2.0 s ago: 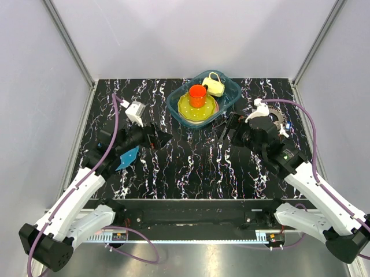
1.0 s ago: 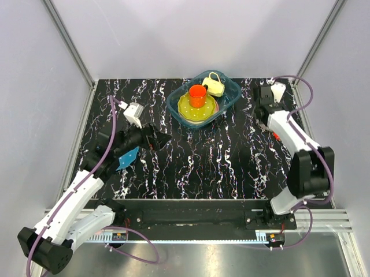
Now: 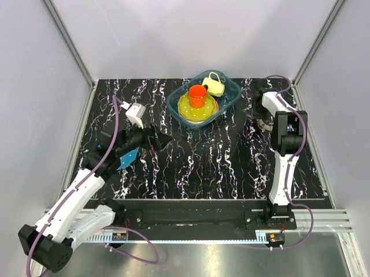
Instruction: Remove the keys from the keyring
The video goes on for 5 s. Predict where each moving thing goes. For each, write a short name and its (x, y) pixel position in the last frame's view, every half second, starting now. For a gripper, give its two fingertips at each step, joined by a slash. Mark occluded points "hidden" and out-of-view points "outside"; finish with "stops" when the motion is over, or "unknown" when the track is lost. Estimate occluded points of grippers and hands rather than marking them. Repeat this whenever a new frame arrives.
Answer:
large metal keyring disc with tagged keys: (268, 120) (268, 120) (267, 130) (236, 146) (208, 155) (197, 158) (193, 159) (192, 159) (191, 153) (189, 145) (185, 143)
left gripper: (173, 138)/(164, 147) (173, 138)/(164, 147) (172, 137)/(163, 146) (166, 134)/(158, 144) (158, 136)/(153, 145) (173, 148)/(166, 153) (184, 153)/(179, 159) (186, 154)/(182, 159) (184, 151)/(182, 153) (182, 143)/(180, 145) (175, 142)/(174, 144)
right gripper: (253, 115)/(260, 117) (256, 117)/(261, 119) (253, 127)/(258, 129) (225, 148)/(231, 150) (202, 157)/(205, 161) (190, 158)/(192, 162) (188, 158)/(189, 163) (186, 160)/(188, 164) (192, 156)/(195, 162) (203, 148)/(207, 159) (204, 149)/(202, 159)

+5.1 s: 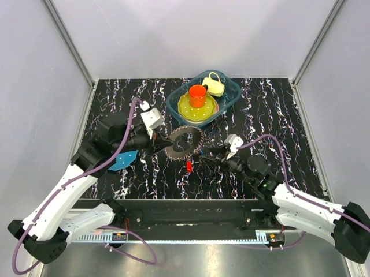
left gripper: (173, 141)/(172, 144) (174, 143)/(173, 145) (173, 143)/(172, 145) (173, 143)/(172, 145) (174, 143)/(173, 145) (174, 142)/(173, 145) (174, 141)/(173, 144) (174, 142)/(172, 144) (170, 142)/(169, 144) (169, 145)/(167, 147) (167, 147)/(163, 151)
right gripper: (204, 149)/(201, 159) (205, 146)/(200, 155) (205, 144)/(201, 151) (205, 146)/(201, 153) (205, 146)/(201, 155) (206, 146)/(202, 154) (207, 145)/(204, 148) (204, 146)/(202, 149) (198, 149)/(196, 151) stops

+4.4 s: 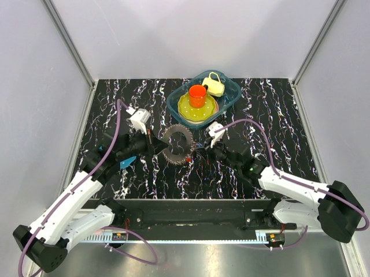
large metal keyring disc with tagged keys: (177, 144) (185, 148) (192, 151) (188, 158) (190, 164) (187, 173) (189, 173) stops
left gripper: (169, 144)/(168, 147) (167, 147)/(163, 151) (165, 149)/(159, 155) (173, 142)/(174, 151) (179, 143)/(179, 153) (184, 152)/(182, 164) (188, 155)/(185, 165) (192, 156)/(189, 166) (191, 152)/(189, 162) (193, 158)/(190, 168) (194, 160)/(192, 168)
right gripper: (198, 148)/(195, 150) (197, 147)/(196, 149) (197, 146)/(196, 148) (196, 146)/(195, 149) (195, 152)/(194, 155) (193, 156)/(193, 159) stops

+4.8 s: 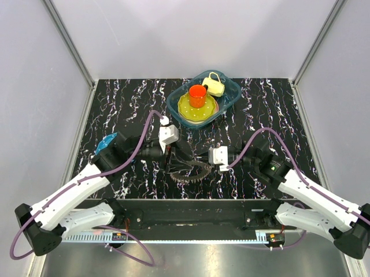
large metal keyring disc with tagged keys: (191, 172) (191, 175) (190, 177) (191, 179) (191, 179) (194, 173) (194, 164) (194, 156) stops
left gripper: (194, 160)/(192, 168) (195, 161)/(193, 168) (195, 162)/(193, 169) (195, 163)/(194, 170) (195, 164)/(194, 170) (192, 163)/(191, 170) (190, 151)/(189, 161) (188, 139)/(190, 150) (190, 139)/(190, 148) (192, 137)/(190, 145) (193, 135)/(191, 141)
right gripper: (196, 156)/(196, 159) (196, 158)/(196, 161) (196, 161)/(196, 163) (195, 163)/(196, 165) (195, 164)/(195, 166) (194, 162)/(194, 164) (196, 147)/(196, 150) (196, 133)/(196, 136) (195, 131)/(195, 134) stops

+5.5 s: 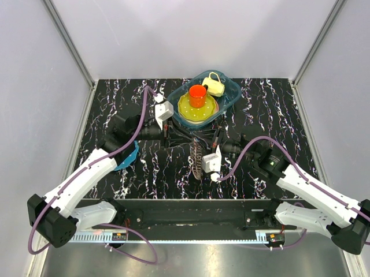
large metal keyring disc with tagged keys: (196, 159) (194, 160) (195, 154) (188, 152) (188, 150) (192, 147) (195, 148) (193, 149) stops
left gripper: (194, 137)/(192, 141) (193, 140)/(191, 144) (192, 141)/(191, 147) (192, 140)/(192, 146) (189, 135)/(190, 143) (187, 131)/(189, 141) (187, 130)/(190, 141) (186, 132)/(189, 143) (183, 142)/(185, 153) (179, 126)/(181, 136) (181, 123)/(183, 129)

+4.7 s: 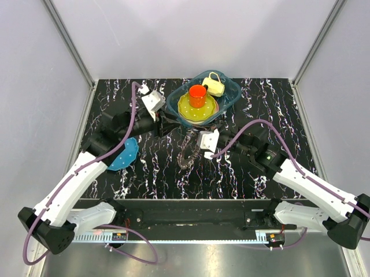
large metal keyring disc with tagged keys: (189, 149) (192, 150) (194, 149) (196, 149) (196, 149) (195, 150) (195, 150) (196, 150) (197, 151) (195, 153) (194, 154)
left gripper: (177, 117)/(180, 124) (184, 128)/(185, 133) (186, 130)/(186, 135) (187, 131)/(188, 136) (188, 132)/(191, 139) (187, 130)/(190, 136) (189, 131)/(192, 138) (191, 132)/(193, 139) (192, 133)/(193, 138) stops
right gripper: (193, 126)/(193, 129) (193, 126)/(193, 128) (192, 125)/(192, 128) (192, 126)/(192, 129) (193, 128)/(193, 131) (193, 128)/(193, 131) (193, 128)/(193, 131) (193, 129)/(193, 132) (193, 129)/(193, 132) (196, 132)/(195, 135) (198, 135)/(197, 138)

